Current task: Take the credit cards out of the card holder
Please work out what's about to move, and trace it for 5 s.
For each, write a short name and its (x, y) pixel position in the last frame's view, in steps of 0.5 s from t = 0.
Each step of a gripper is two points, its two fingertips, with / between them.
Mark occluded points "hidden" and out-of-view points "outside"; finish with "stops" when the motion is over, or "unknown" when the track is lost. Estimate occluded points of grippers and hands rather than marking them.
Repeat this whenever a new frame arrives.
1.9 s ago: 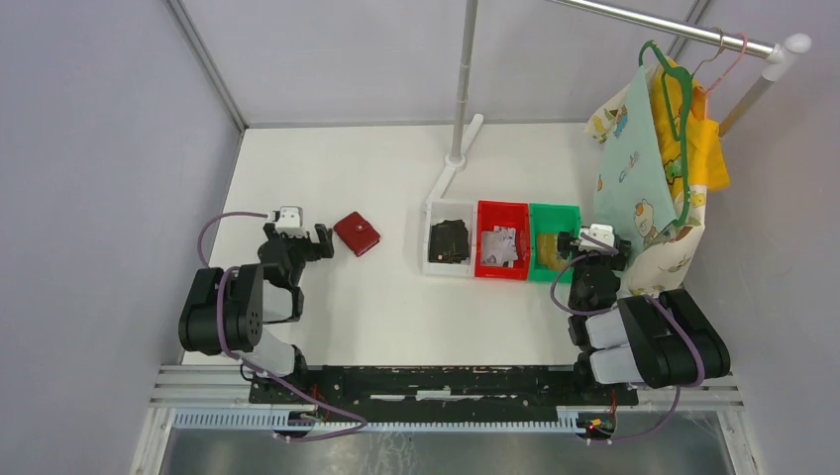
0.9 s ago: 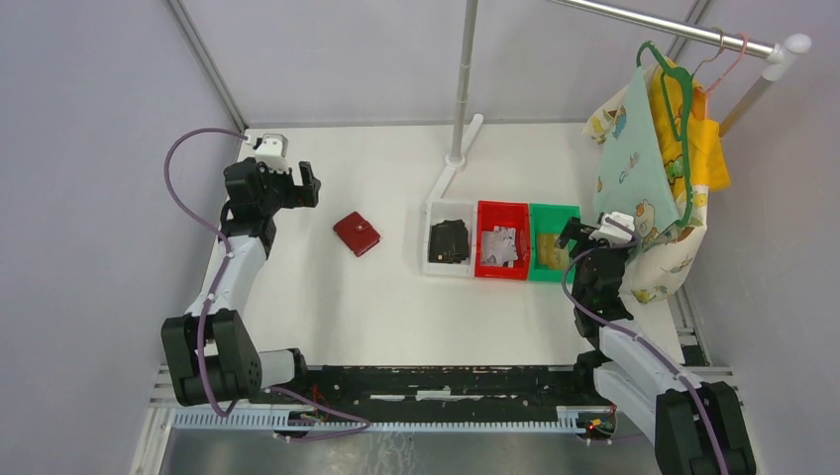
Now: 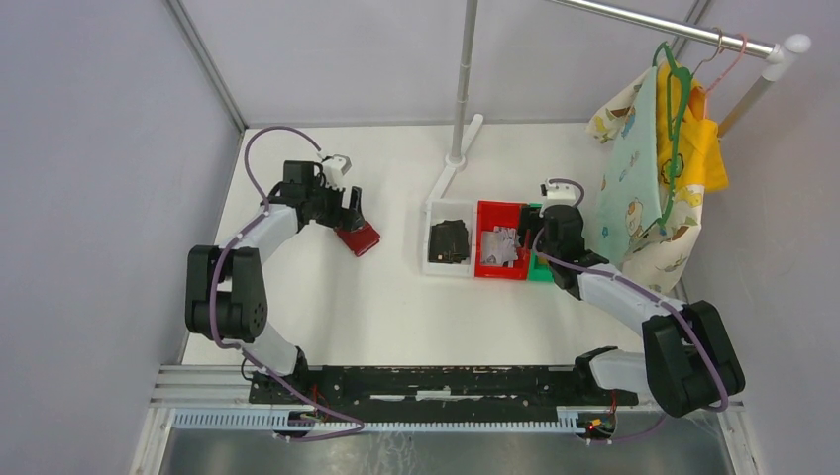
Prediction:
red card holder: (357, 234) (357, 234) (366, 241) (374, 256) (375, 260) (376, 261) (371, 260) (372, 264) (383, 277) (393, 277) (403, 275)
robot's left gripper: (336, 214)/(363, 222) (342, 216)/(355, 221) (354, 232)/(354, 232) (353, 243)/(364, 251) (354, 246)/(371, 257) (365, 250)/(365, 250) (363, 245)/(363, 245) (365, 250)/(365, 250) (375, 270)/(375, 270) (379, 245)/(375, 284) (388, 246)/(393, 283)
robot's right gripper: (520, 227)/(548, 227) (514, 225)/(531, 224) (513, 223)/(523, 223) (501, 211)/(532, 214) (467, 230)/(501, 222) (414, 281)/(440, 262) (387, 283)/(407, 259) (393, 276)/(404, 248) (383, 287)/(386, 254) (381, 274)/(381, 273) (405, 266)/(405, 263)

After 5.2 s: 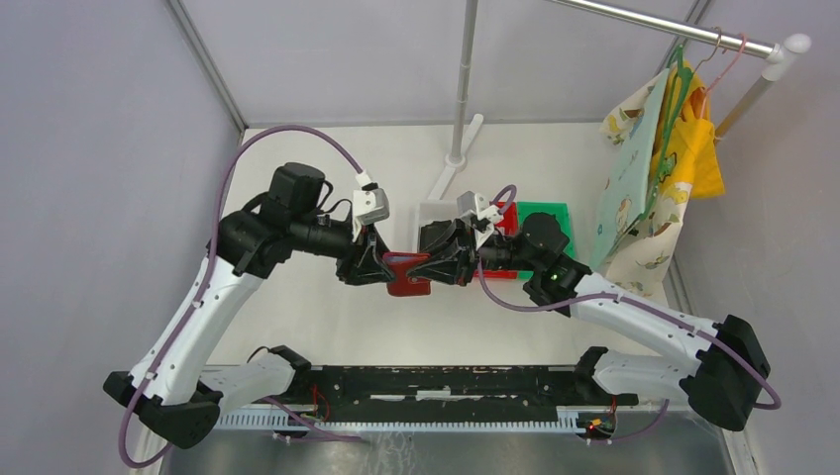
red card holder: (407, 274) (402, 269) (402, 257) (402, 247) (400, 234) (400, 232) (399, 232) (398, 228) stops
robot's left gripper: (395, 261)/(397, 278) (399, 277)/(399, 281) (396, 270)/(397, 282) (397, 265)/(397, 267) (396, 255)/(397, 256) (397, 257)/(398, 258) (397, 256)/(398, 256) stops
robot's right gripper: (406, 267)/(406, 263) (402, 259)/(402, 255) (403, 246)/(403, 243) (405, 233)/(415, 206) (422, 216)/(442, 194) (396, 244)/(410, 219) (401, 234)/(411, 219) (407, 231)/(409, 228) (409, 223)/(409, 223) (439, 214)/(453, 207) (446, 222)/(476, 205)

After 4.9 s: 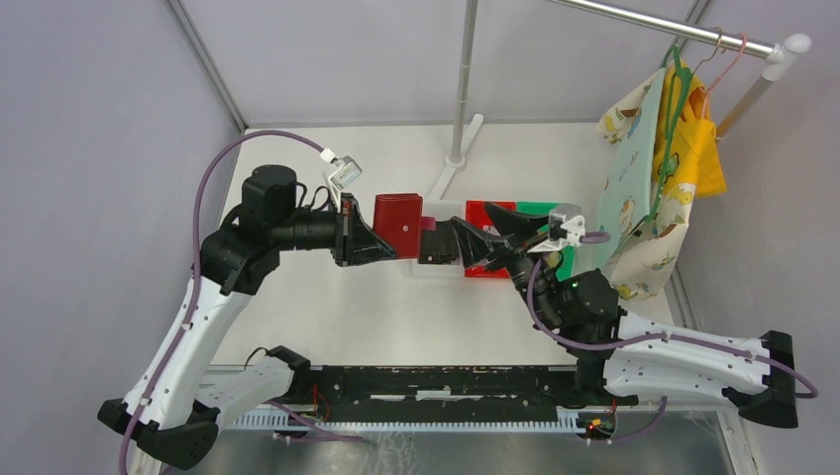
red card holder: (398, 227) (396, 218) (396, 221) (394, 221) (394, 223) (405, 238) (400, 239) (392, 256) (397, 261) stops
robot's right gripper: (451, 217)/(482, 203) (416, 239)/(446, 215) (430, 215)/(443, 200) (428, 212)/(436, 203) (423, 209)/(424, 205) (434, 206)/(434, 206) (409, 195)/(409, 195) (378, 223)/(378, 223) (398, 244)/(412, 210) (428, 282)/(440, 229) (433, 294)/(440, 241)

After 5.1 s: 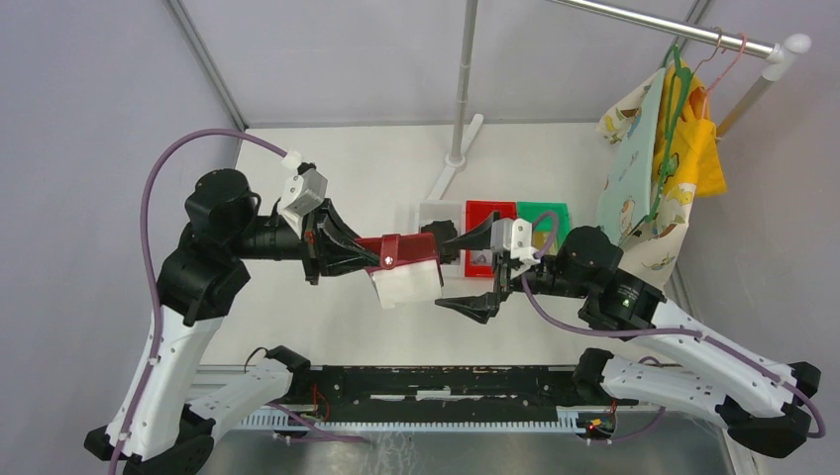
robot's left gripper: (387, 257)/(387, 257) (387, 263)/(387, 263) (386, 264)/(386, 264) (386, 267)/(386, 267) (387, 266)/(387, 269) (376, 258)/(372, 300) (382, 259)/(381, 272) (386, 251)/(386, 251) (389, 254)/(389, 254) (384, 259)/(384, 259) (383, 260)/(383, 260)
robot's right gripper: (435, 299)/(441, 246) (430, 299)/(431, 260) (424, 286)/(424, 266) (414, 276)/(413, 262) (413, 268)/(413, 268) (428, 261)/(428, 261) (409, 258)/(409, 258) (422, 286)/(416, 248) (433, 302)/(430, 265) (431, 300)/(428, 266) (429, 293)/(427, 264)

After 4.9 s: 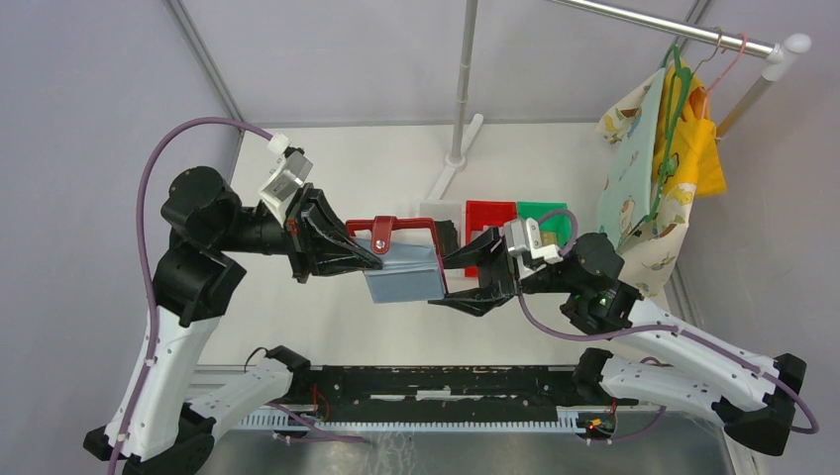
red card holder: (399, 258) (398, 258) (397, 257) (396, 255) (394, 252) (394, 254) (395, 257) (398, 248) (410, 237) (398, 245) (396, 260)
robot's left gripper: (383, 260)/(383, 260) (383, 259)/(383, 259) (383, 258)/(383, 258) (382, 258)/(382, 258) (381, 258)/(381, 258) (381, 258)/(381, 258) (383, 259)/(383, 259) (385, 244)/(379, 276) (379, 239)/(377, 269) (384, 237)/(384, 237) (389, 256)/(389, 256)
robot's right gripper: (428, 296)/(426, 266) (428, 292)/(426, 258) (436, 298)/(432, 266) (433, 293)/(430, 268) (429, 279)/(428, 250) (425, 269)/(423, 233) (412, 263)/(407, 232) (411, 243)/(411, 243) (415, 230)/(415, 230) (401, 241)/(401, 235) (390, 259)/(389, 230)

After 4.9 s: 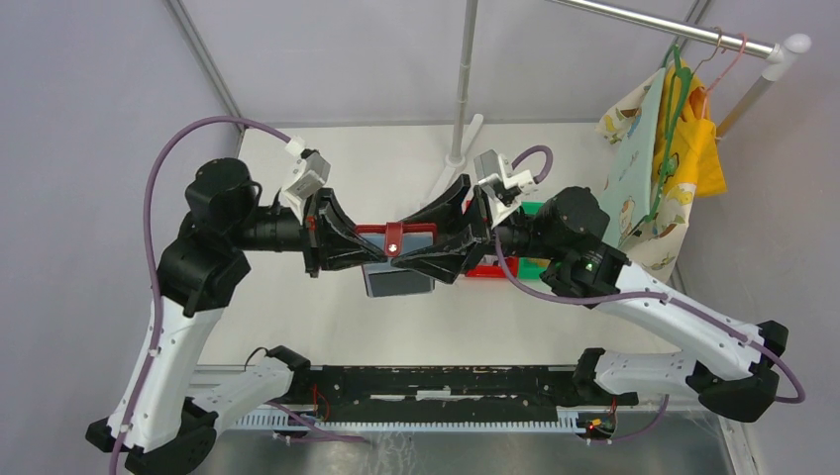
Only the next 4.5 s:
red card holder: (396, 258) (394, 265) (392, 251) (397, 238) (402, 226) (396, 234) (395, 233) (397, 231) (398, 225) (399, 219)
robot's left gripper: (388, 254)/(388, 254) (385, 267)/(385, 267) (384, 250)/(383, 293) (390, 242)/(390, 265) (391, 249)/(391, 252) (389, 252)/(389, 255) (385, 249)/(386, 252) (383, 242)/(384, 262) (383, 229)/(387, 253) (383, 218)/(387, 247)
robot's right gripper: (392, 257)/(391, 227) (390, 270)/(389, 257) (401, 236)/(401, 236) (410, 205)/(410, 205) (409, 226)/(409, 210) (401, 232)/(403, 215) (409, 238)/(413, 220) (412, 227)/(412, 227) (417, 222)/(417, 222) (421, 222)/(421, 222)

